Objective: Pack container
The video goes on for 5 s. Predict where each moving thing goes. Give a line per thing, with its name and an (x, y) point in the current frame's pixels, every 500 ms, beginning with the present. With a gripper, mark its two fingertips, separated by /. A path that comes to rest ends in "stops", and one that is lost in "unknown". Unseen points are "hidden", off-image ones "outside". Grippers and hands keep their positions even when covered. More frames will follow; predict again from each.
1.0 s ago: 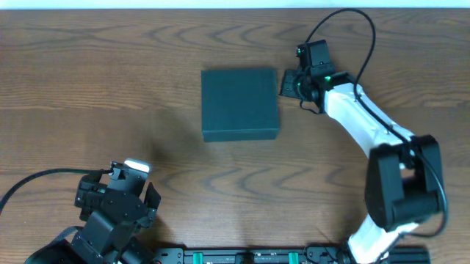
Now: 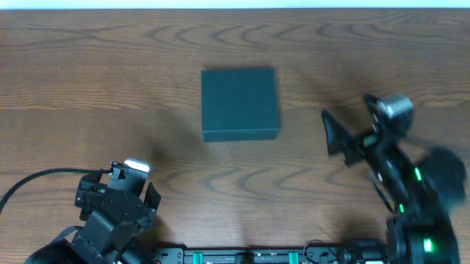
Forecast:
robot's left gripper: (104, 170)/(149, 184) (104, 170)/(149, 184) (104, 170)/(149, 184) (104, 170)/(149, 184) (104, 170)/(149, 184) (104, 170)/(149, 184) (107, 165)/(152, 179) (109, 119)/(158, 124) (93, 125)/(142, 127) (101, 136)/(145, 136) (113, 147)/(152, 145)
robot's right gripper: (324, 111)/(363, 95) (343, 134)/(393, 119) (345, 138)/(394, 129) (339, 138)/(382, 135) (339, 143)/(380, 144) stops

